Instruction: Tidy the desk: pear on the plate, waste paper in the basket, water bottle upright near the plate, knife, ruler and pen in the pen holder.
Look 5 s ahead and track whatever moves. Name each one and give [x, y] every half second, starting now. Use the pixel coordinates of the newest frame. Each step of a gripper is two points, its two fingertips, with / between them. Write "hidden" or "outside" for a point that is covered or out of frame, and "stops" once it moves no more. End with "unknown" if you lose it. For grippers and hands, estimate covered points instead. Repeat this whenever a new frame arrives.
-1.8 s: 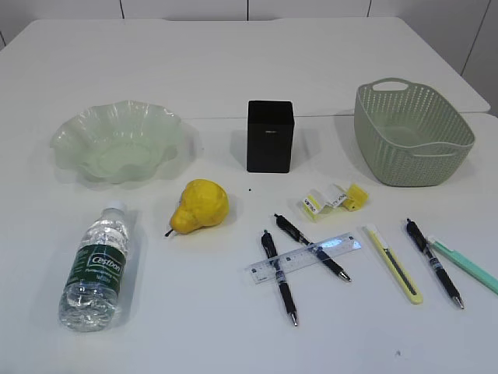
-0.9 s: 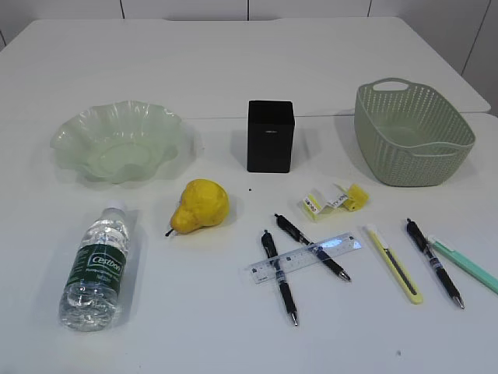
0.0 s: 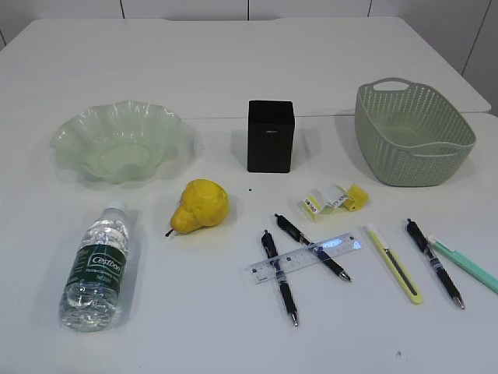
robot's left gripper: outside outside outside outside outside [25, 3]/[66, 9] [73, 80]/[109, 95] [84, 93]/[116, 112] [118, 136]/[143, 156] [149, 178]/[175, 200] [159, 190]/[184, 212]

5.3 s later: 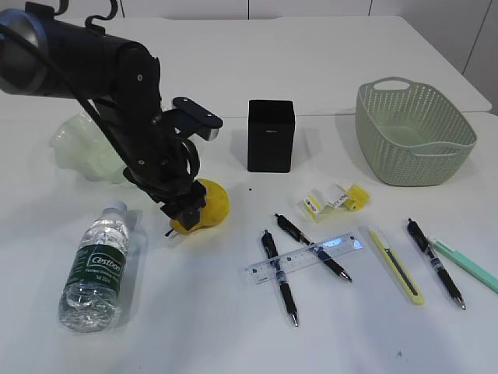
yellow pear: [201, 206] [201, 206] [202, 207] [204, 207] [206, 207] [208, 206] [209, 203] [205, 188] [199, 168] [185, 153] [158, 140]
robot's left gripper: [166, 199]/[192, 221] [174, 197]/[207, 220] [179, 193]/[212, 216] [181, 212]/[213, 235] [184, 216]/[208, 233] [186, 219]/[199, 230] [185, 219]/[199, 230] [181, 203]/[194, 215] [171, 182]/[185, 195] [155, 165]/[169, 179] [127, 154]/[142, 167]

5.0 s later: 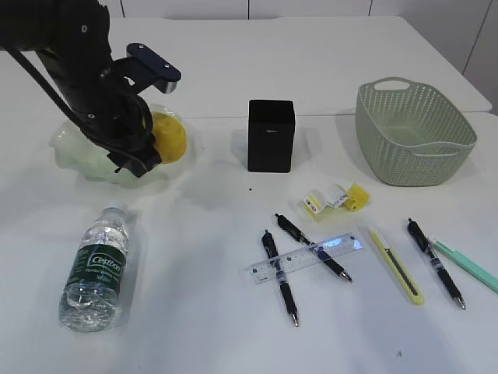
yellow pear: [158, 140] [155, 137] [121, 116] [116, 110] [111, 104] [108, 115] [103, 131] [101, 122] [102, 121] [106, 114] [114, 127]
robot's left gripper: [128, 155]/[143, 168] [124, 151]/[139, 164] [92, 134]/[109, 144] [80, 116]/[98, 121] [91, 121]/[108, 125] [85, 132]/[103, 136] [78, 145]/[96, 149] [76, 138]/[94, 142] [76, 136]/[94, 140] [80, 132]/[98, 136] [85, 131]/[108, 137]

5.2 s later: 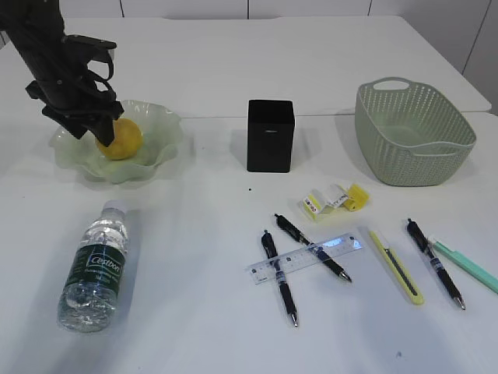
yellow pear: [118, 138] [118, 135] [118, 131] stops
robot's left gripper: [86, 133]/[109, 139] [86, 133]/[109, 139] [63, 89]/[89, 95] [40, 67]/[68, 73] outside/[31, 117] outside outside outside outside outside outside
robot's right gripper: outside outside outside outside outside outside outside [466, 149]/[493, 138] [381, 126]/[405, 122] [343, 148]/[370, 143] [322, 177]/[358, 169]

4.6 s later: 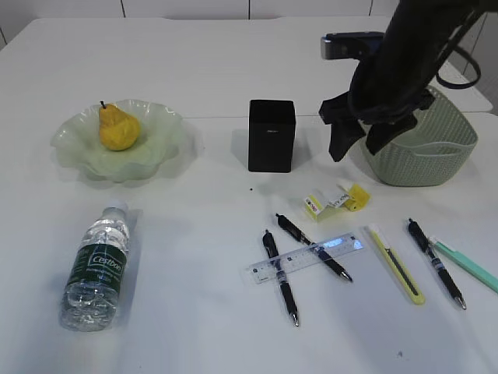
crumpled yellow and white paper: [335, 200] [335, 200] [336, 201] [336, 201] [336, 202] [337, 204] [357, 182] [387, 148] [412, 125] [424, 141] hidden
robot's right gripper: [336, 155]/[367, 149] [321, 182]/[357, 175] [313, 188]/[348, 181] [312, 196]/[347, 189] [313, 204]/[347, 196] [318, 203]/[343, 198] [328, 197]/[335, 195] [329, 149]/[336, 148] [417, 113]/[424, 113] [420, 105]/[445, 107] [407, 108]/[442, 113]

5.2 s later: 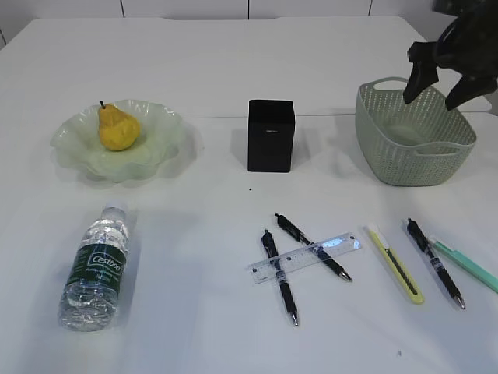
robot's left gripper: outside outside outside outside outside outside outside [30, 199]/[67, 200] [62, 201]/[109, 199] [70, 221]/[116, 221] [82, 244]/[127, 240]
robot's right gripper: [410, 100]/[446, 105] [411, 74]/[449, 79] [459, 186]/outside outside [472, 246]/outside [458, 226]/outside [447, 211]/[491, 198] [435, 199]/[480, 189] [426, 210]/[470, 200] [425, 210]/[469, 200] [423, 206]/[466, 196]

